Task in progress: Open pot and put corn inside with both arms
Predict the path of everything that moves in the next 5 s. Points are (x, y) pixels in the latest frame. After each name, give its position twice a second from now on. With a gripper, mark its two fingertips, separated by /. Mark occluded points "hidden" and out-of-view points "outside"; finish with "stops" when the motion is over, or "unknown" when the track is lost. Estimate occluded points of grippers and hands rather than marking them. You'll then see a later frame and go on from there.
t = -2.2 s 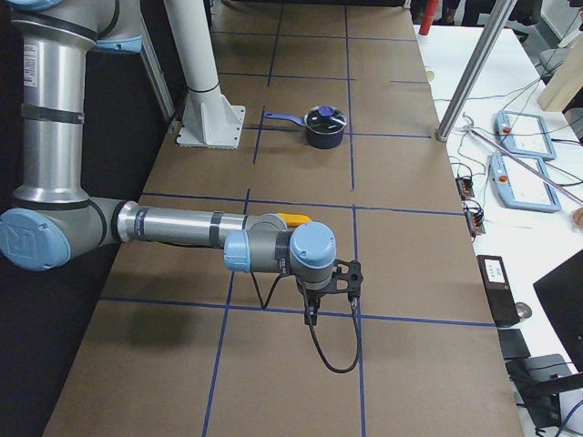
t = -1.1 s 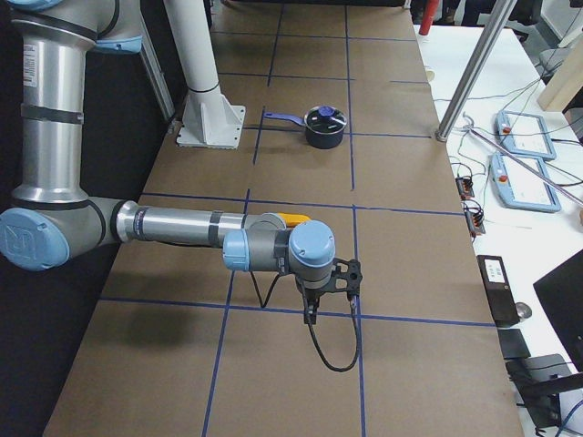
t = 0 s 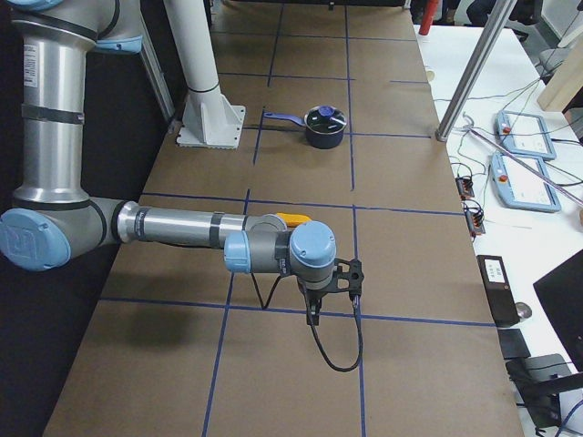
glass lid with blue knob: (325, 118) (325, 118) (325, 118) (325, 118) (325, 118) (325, 118) (325, 118) (326, 114) (327, 109) (328, 95) (327, 86)
robot's left gripper: (326, 4)/(327, 11) (320, 32)/(323, 41) (320, 58)/(324, 69) (322, 83)/(327, 95) (323, 96)/(328, 109) (323, 104)/(328, 117) (321, 107)/(325, 121) (320, 110)/(324, 121) (321, 105)/(324, 114) (323, 90)/(326, 99) (323, 74)/(325, 82)
robot's right gripper: (316, 283)/(314, 316) (319, 281)/(318, 314) (322, 278)/(321, 311) (323, 277)/(322, 310) (324, 275)/(323, 309) (325, 274)/(324, 307) (326, 273)/(325, 306) (326, 273)/(326, 306) (327, 272)/(326, 305) (327, 266)/(327, 299) (330, 238)/(328, 268)

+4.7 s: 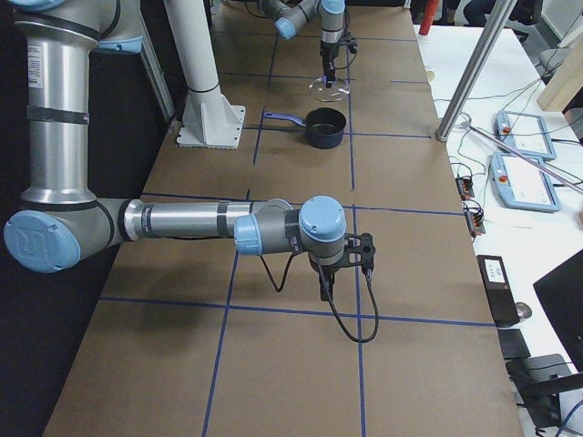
yellow corn cob: hidden hidden (292, 220) (292, 220) (292, 220) (292, 220) (292, 220) (293, 219) (293, 217) (296, 209) (315, 163)
robot's left gripper: (324, 82)/(326, 90) (322, 73)/(323, 81) (319, 76)/(320, 84) (316, 84)/(317, 92) (314, 85)/(315, 93) (315, 80)/(316, 91) (319, 73)/(322, 83) (321, 67)/(324, 77) (321, 65)/(324, 75) (322, 61)/(324, 71) (329, 40)/(329, 50)
robot's right gripper: (328, 260)/(328, 293) (331, 222)/(327, 251) (328, 204)/(323, 229) (321, 198)/(316, 222) (319, 199)/(314, 222) (314, 201)/(309, 224) (302, 201)/(298, 221) (294, 206)/(290, 226) (292, 210)/(289, 228) (293, 210)/(292, 219) (313, 170)/(312, 178)

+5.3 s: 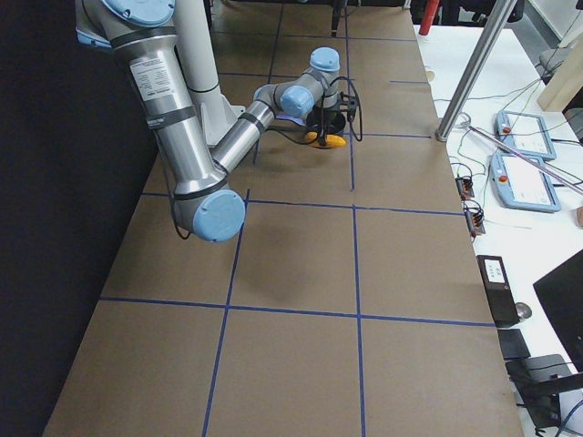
yellow corn cob: (325, 139) (326, 128) (327, 117) (327, 115) (324, 122) (322, 130) stops
robot's left gripper: (332, 29)/(330, 38) (335, 8)/(332, 18) outside/(331, 7) outside/(332, 2) outside/(331, 1) outside outside outside outside stops
robot's right gripper: (324, 139)/(323, 147) (331, 109)/(330, 116) (328, 109)/(326, 115) (327, 107)/(325, 116) (328, 102)/(324, 117) (336, 108)/(333, 125) (352, 151)/(354, 170) (357, 210)/(362, 237) (353, 246)/(356, 277) (335, 278)/(335, 311) (330, 285)/(330, 319)

